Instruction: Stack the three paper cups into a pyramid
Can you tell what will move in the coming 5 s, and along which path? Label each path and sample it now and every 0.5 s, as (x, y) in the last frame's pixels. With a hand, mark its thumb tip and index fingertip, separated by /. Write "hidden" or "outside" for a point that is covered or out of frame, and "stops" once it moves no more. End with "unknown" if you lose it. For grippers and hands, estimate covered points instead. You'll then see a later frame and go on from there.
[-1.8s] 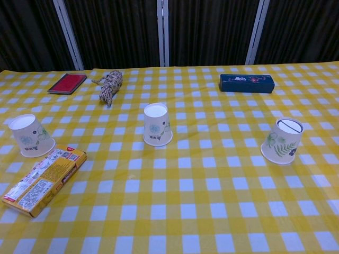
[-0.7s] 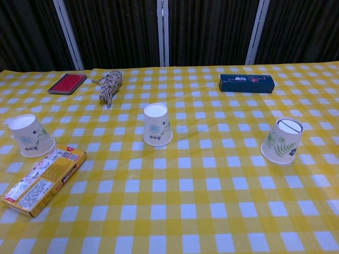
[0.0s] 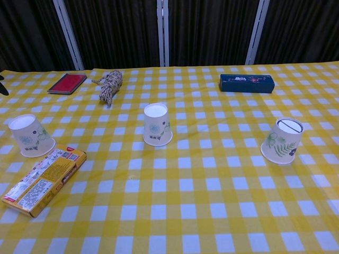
white paper cup with blue flower print: (32, 136) (32, 136) (29, 139) (41, 119) (78, 107) (119, 111) (132, 125) stops
left robot hand: (0, 122)/(7, 95) (8, 132)/(28, 105) (12, 137)/(26, 115) (25, 118)/(37, 97) (62, 105)/(74, 83) (105, 108)/(116, 88) (123, 121)/(136, 99) (103, 114)/(121, 65) (0, 98)/(11, 47) outside outside

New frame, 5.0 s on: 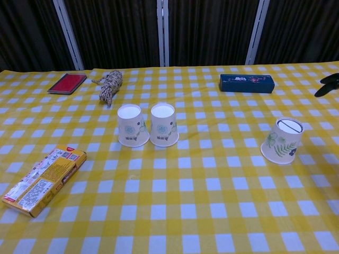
white paper cup with fern print: (282, 141) (282, 141) (282, 141) (282, 141) (270, 131) (242, 113) (190, 92) (164, 95) (150, 95) (149, 99) (148, 100)
right robot hand: (338, 136)/(316, 96) (329, 145)/(306, 105) (316, 144)/(295, 111) (305, 141)/(287, 115) (289, 129)/(274, 106) (261, 109)/(248, 86) (206, 86)/(194, 61) (176, 90)/(166, 67) (161, 90)/(152, 68) (158, 94)/(150, 73) (160, 99)/(150, 74)

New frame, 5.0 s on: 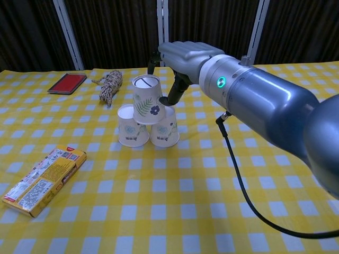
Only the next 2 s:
right robot hand: (160, 99)/(150, 74) (214, 94)/(197, 53) (246, 90)/(225, 41) outside outside

